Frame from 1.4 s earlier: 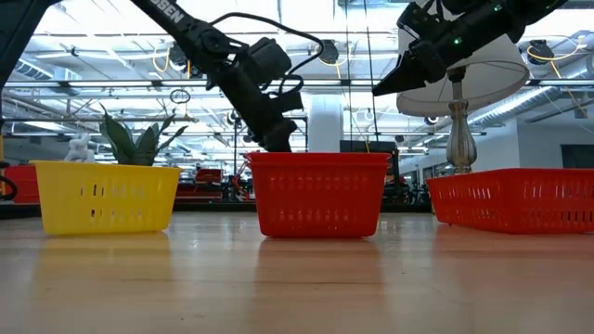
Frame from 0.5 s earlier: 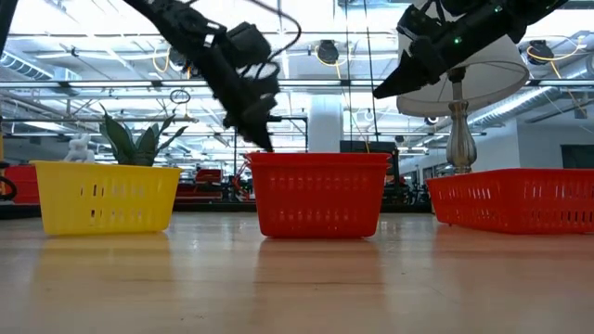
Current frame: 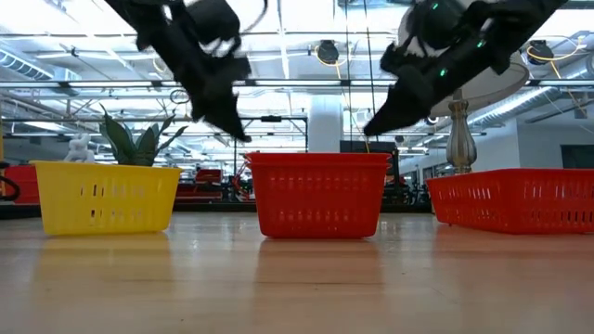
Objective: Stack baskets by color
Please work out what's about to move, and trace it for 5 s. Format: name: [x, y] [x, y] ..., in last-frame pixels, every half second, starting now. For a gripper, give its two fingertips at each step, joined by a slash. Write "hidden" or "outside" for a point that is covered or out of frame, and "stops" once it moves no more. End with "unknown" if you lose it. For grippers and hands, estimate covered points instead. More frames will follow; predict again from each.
robot's left gripper: [246, 142]/[246, 142] [230, 108]/[231, 107] [227, 101]/[227, 100] [223, 97]/[223, 96] [219, 91]/[219, 90] [203, 76]/[202, 74] [153, 73]/[152, 71] [143, 117]/[142, 116] [81, 129]/[73, 131] [77, 144]/[56, 155] [56, 148]/[18, 160]
robot's right gripper: [363, 132]/[365, 134] [353, 186]/[353, 186] [346, 184]/[346, 184] [355, 173]/[355, 173] [382, 112]/[382, 112] [447, 54]/[447, 54] [452, 13]/[452, 13] [445, 11]/[445, 12] [446, 12]/[446, 12] [441, 15]/[441, 15] [414, 36]/[414, 36]

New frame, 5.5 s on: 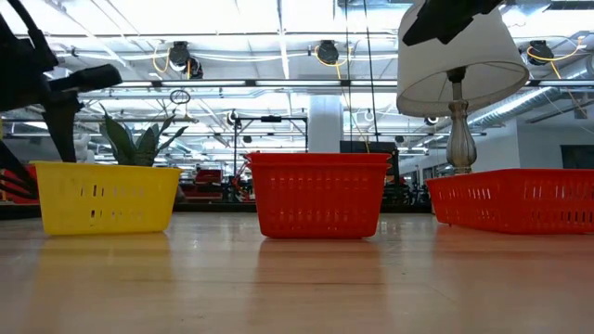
yellow plastic basket: [107, 198] [141, 151] [176, 105] [215, 103] [255, 113] [295, 122] [304, 137] [303, 153] [302, 166] hidden hidden
robot's left gripper: [76, 180]/[42, 194] [69, 170]/[66, 171] [130, 101]/[128, 103] [219, 64]/[219, 65] [245, 76]/[245, 77] [269, 116]/[268, 117] [274, 138]/[273, 140] [270, 142]/[270, 142] [269, 158]/[269, 158] [273, 158]/[266, 164] [286, 134]/[271, 154]
robot's right gripper: [402, 46]/[402, 47] [393, 53]/[393, 53] [391, 55]/[391, 55] [391, 55]/[391, 55] [391, 55]/[391, 55] [400, 51]/[400, 51] stops

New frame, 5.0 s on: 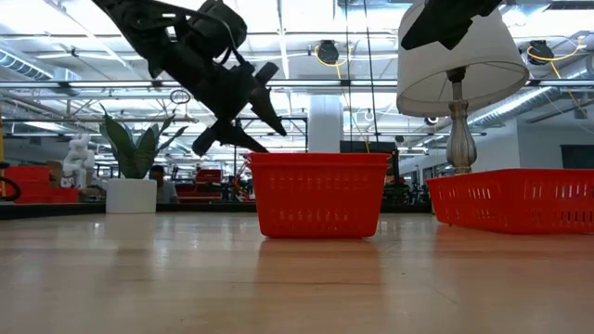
robot's left gripper: [286, 134]/[271, 154] [266, 121]/[256, 138] [247, 161]/[243, 165] [265, 183]/[265, 184] [270, 183]/[270, 184] [263, 172]/[263, 173] [242, 105]/[241, 105] [221, 70]/[220, 69] [197, 41]/[196, 40] stops
robot's right gripper: [401, 51]/[401, 51] [401, 51]/[401, 51] [394, 46]/[394, 46] [387, 48]/[387, 48] [387, 46]/[386, 47] [391, 46]/[391, 46] [432, 55]/[432, 56] [550, 89]/[538, 94] [587, 171]/[563, 166] [581, 193]/[566, 188] [582, 193]/[580, 192]

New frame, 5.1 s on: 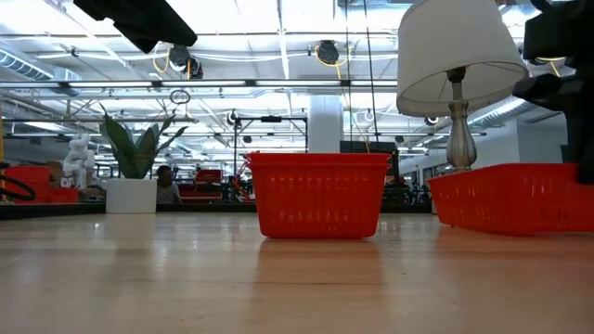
red plastic basket: [520, 199] [494, 144] [454, 93] [393, 46] [332, 0] [329, 19] [322, 49] [319, 80] [327, 105] [332, 123] [332, 135]
robot's left gripper: [194, 39]/[193, 37] [193, 39]/[192, 38] [192, 41]/[191, 40] [184, 56]/[183, 55] [184, 34]/[183, 33] outside outside outside stops
robot's right gripper: [581, 190]/[579, 190] [546, 131]/[545, 131] [504, 51]/[503, 52] outside outside outside [336, 22]/[336, 22] [329, 81]/[329, 81] [341, 100]/[341, 100] [343, 114]/[344, 114] [344, 118]/[345, 118]

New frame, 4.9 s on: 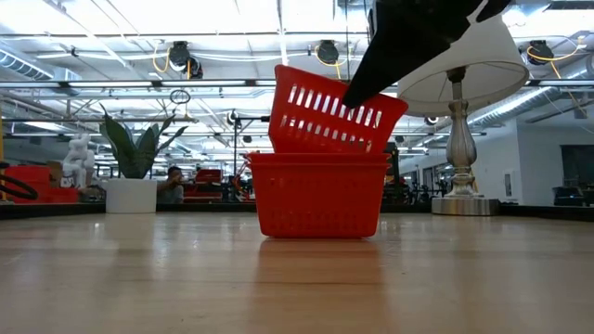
red plastic basket: [333, 125] [326, 174] [327, 184] [328, 187] stops
robot's left gripper: outside outside outside outside outside outside outside [233, 21]/[232, 21] [206, 69]/[206, 69] [192, 86]/[192, 86] [178, 111]/[178, 111]
robot's right gripper: [344, 118]/[345, 118] [341, 122]/[342, 120] [378, 97]/[371, 104] [418, 182]/[417, 182] [393, 197]/[393, 197] [413, 157]/[413, 157] [426, 21]/[426, 21] [425, 52]/[425, 52] [415, 93]/[415, 93] [422, 98]/[422, 98] [436, 120]/[436, 120]

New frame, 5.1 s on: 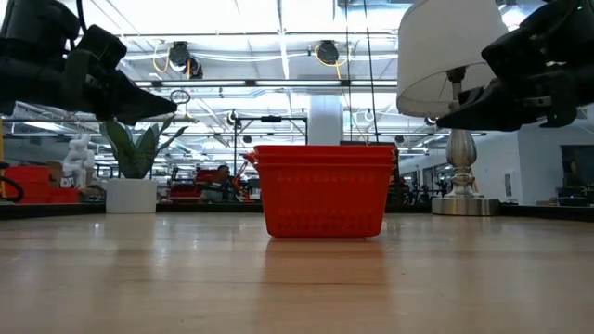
robot's left gripper: [177, 106]/[177, 106] [175, 108]/[174, 108] [175, 108]/[174, 108] [176, 102]/[175, 102] [176, 99]/[176, 99] [174, 102]/[174, 102] [167, 100]/[166, 100] [154, 66]/[154, 66] [137, 65]/[137, 65] [135, 77]/[135, 77] [135, 78]/[134, 77]
robot's right gripper: [438, 122]/[438, 122] [445, 123]/[445, 123] [464, 104]/[464, 104] [485, 81]/[485, 81] [486, 88]/[486, 88] [480, 91]/[480, 91] stops

